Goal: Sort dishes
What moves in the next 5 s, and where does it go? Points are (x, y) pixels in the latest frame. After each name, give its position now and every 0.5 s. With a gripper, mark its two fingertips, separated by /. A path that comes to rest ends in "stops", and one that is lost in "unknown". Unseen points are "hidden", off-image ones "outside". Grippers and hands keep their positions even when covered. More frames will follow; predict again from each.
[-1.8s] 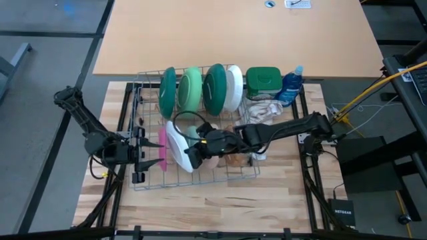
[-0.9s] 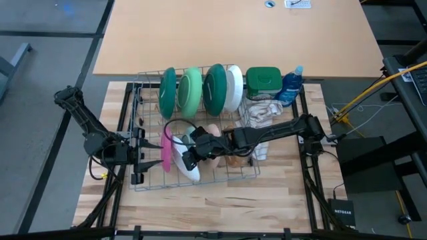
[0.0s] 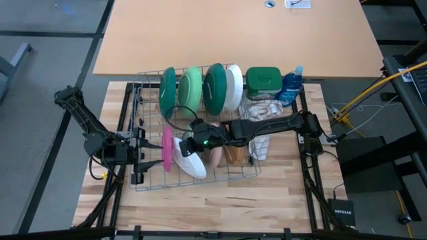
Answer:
white and navy plate: (189, 157) (185, 153) (183, 150) (180, 147) stops
robot's right gripper: (182, 145)/(182, 144) (182, 136)/(182, 136) (183, 126)/(184, 126) (180, 131)/(182, 131) (179, 132)/(181, 131) (179, 133)/(180, 132) (178, 138)/(179, 138) (177, 139)/(179, 139) (177, 135)/(182, 134) (183, 133)/(187, 132) (186, 134)/(191, 133)

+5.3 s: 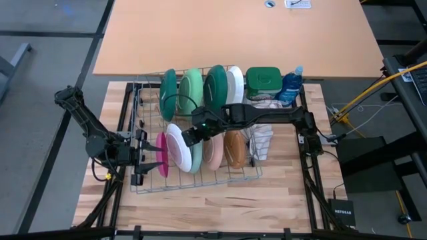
robot's right gripper: (187, 139)/(192, 137) (187, 141)/(192, 138) (187, 141)/(191, 138) (185, 143)/(189, 140) (184, 147)/(187, 143) (184, 147)/(187, 144) (182, 146)/(183, 145) (179, 145)/(179, 145) (176, 143)/(176, 143) (177, 140)/(178, 140) (179, 140)/(180, 140)

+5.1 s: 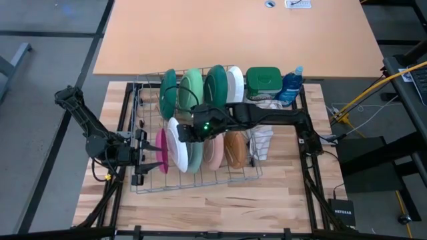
robot's left gripper: (165, 151)/(164, 163) (165, 151)/(164, 163) (165, 151)/(164, 163) (165, 151)/(164, 163) (165, 151)/(164, 163) (151, 141)/(150, 152) (143, 120)/(145, 130) (143, 110)/(146, 117) (141, 106)/(145, 110) (162, 133)/(165, 140) (159, 131)/(159, 141)
robot's right gripper: (180, 139)/(180, 139) (185, 136)/(185, 136) (185, 139)/(186, 139) (183, 143)/(186, 143) (188, 143)/(191, 142) (206, 124)/(209, 122) (249, 105)/(252, 102) (268, 123)/(271, 121) (259, 143)/(261, 140) (252, 161)/(252, 158) (253, 155)/(254, 152)

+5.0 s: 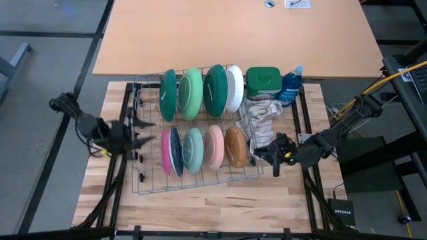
robot's left gripper: (158, 128)/(158, 138) (139, 112)/(139, 121) (142, 115)/(143, 124) (154, 127)/(155, 136) (157, 123)/(159, 132) stops
robot's right gripper: (254, 154)/(254, 151) (263, 139)/(263, 135) (259, 151)/(259, 149) (258, 146)/(258, 143) (253, 133)/(254, 131) (254, 128)/(254, 126) (255, 132)/(256, 130) (260, 129)/(260, 127) (265, 124)/(265, 122) stops

